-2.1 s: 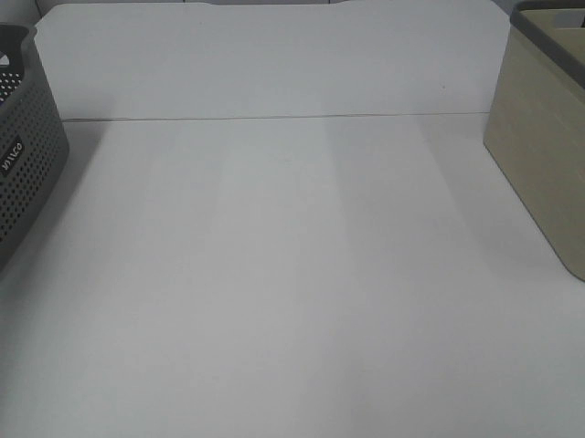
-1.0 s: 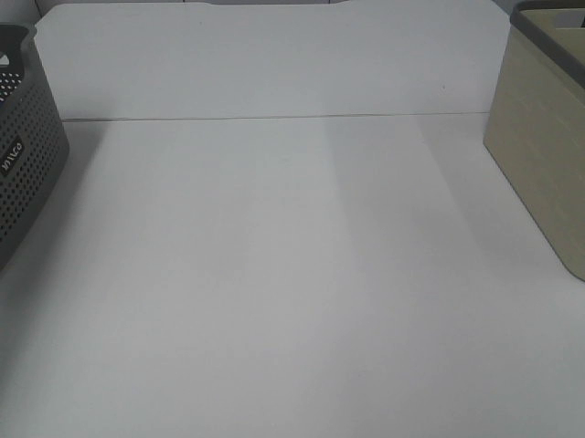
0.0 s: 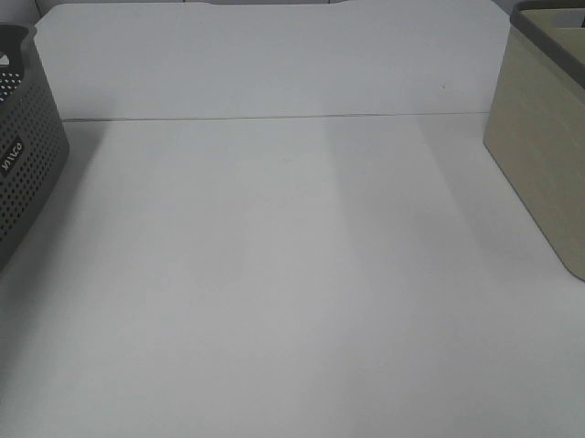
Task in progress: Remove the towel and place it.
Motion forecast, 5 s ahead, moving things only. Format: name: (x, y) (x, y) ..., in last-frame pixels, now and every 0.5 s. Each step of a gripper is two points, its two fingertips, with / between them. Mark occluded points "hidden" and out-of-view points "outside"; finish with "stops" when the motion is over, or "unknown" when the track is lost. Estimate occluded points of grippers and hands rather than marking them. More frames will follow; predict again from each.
blue towel: hidden hidden hidden (6, 84) (12, 82) (37, 86) (53, 85) (69, 84) (81, 84) stops
right gripper: outside outside outside outside outside outside outside outside (235, 132)/(262, 96) (182, 126)/(198, 102) (129, 119)/(135, 107)

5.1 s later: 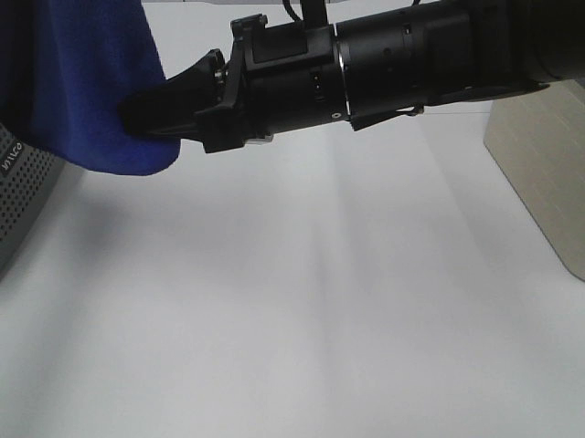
blue towel: (84, 86) (118, 79) (153, 72) (289, 90) (279, 106) (284, 97) (303, 78) (322, 59) (303, 66) (292, 65) (292, 52)

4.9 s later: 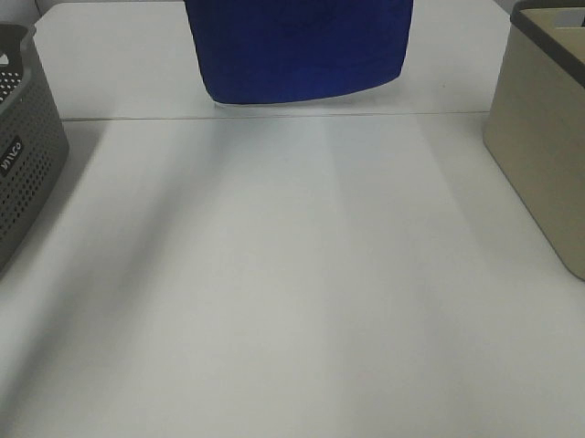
blue towel: (299, 48) (271, 63) (280, 78) (283, 80) (287, 86) (285, 126) (284, 165) (283, 210) (283, 261) (284, 282) (286, 297)
left gripper: outside outside outside outside outside outside outside (70, 237)/(79, 233) (28, 353)/(38, 350) outside outside
right gripper: outside outside outside outside outside outside outside (473, 251)/(483, 258) (484, 337)/(495, 344) outside outside

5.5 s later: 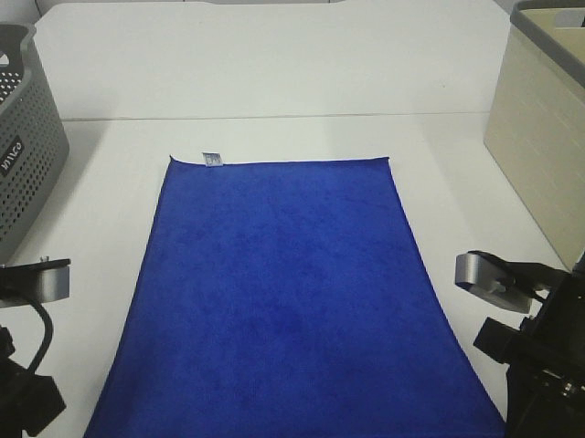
left gripper: outside outside outside outside outside outside (7, 435)/(77, 436) (26, 323)/(94, 338) (8, 218)/(73, 232) (10, 179)/(80, 185) (68, 148)/(130, 151)
right gripper: outside outside outside outside outside outside (489, 436)/(551, 436) (462, 308)/(514, 317) (477, 174)/(542, 181) (479, 131)/(555, 135) (455, 122)/(523, 122)

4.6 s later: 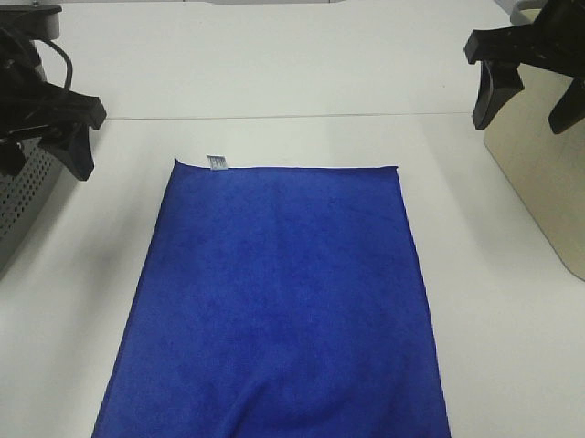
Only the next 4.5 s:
left gripper: (13, 175)/(84, 180) (80, 144)/(140, 146) (119, 147)/(172, 150) (128, 157)/(179, 159) (137, 167)/(186, 168) (144, 169)/(190, 170) (148, 180)/(191, 182) (159, 180)/(194, 182) (192, 181)/(205, 182) (201, 179)/(208, 180)
right gripper: (478, 129)/(555, 132) (448, 122)/(514, 122) (410, 141)/(468, 141) (390, 160)/(444, 156) (370, 180)/(420, 172) (369, 190)/(417, 182) (371, 192)/(416, 185) (370, 191)/(405, 186) (362, 189)/(377, 187) (359, 187)/(367, 185)

